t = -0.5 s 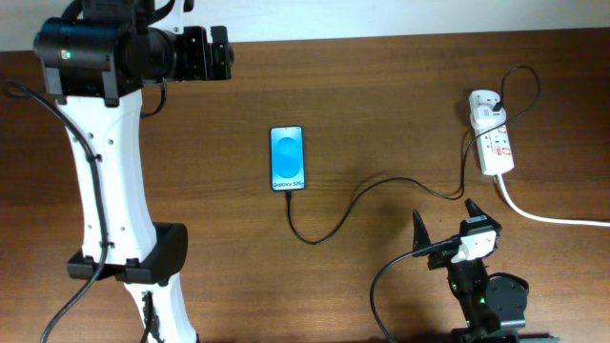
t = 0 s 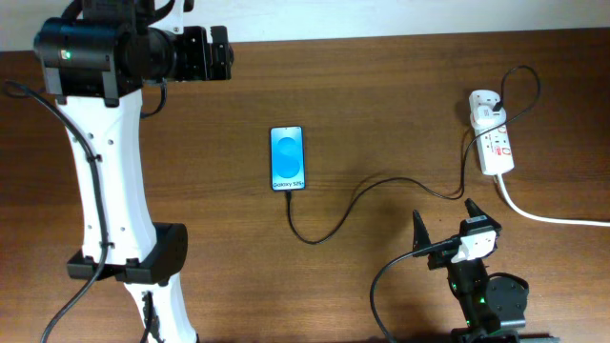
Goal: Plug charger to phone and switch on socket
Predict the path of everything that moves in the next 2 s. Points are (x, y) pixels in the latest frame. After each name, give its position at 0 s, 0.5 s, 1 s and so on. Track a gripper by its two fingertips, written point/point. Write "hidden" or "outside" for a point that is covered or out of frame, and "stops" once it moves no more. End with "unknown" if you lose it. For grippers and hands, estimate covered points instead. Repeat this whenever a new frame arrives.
robot's left gripper: (175, 60)/(231, 56) (165, 102)/(219, 97) (141, 172)/(201, 181) (147, 203)/(205, 207) (154, 217)/(208, 219)

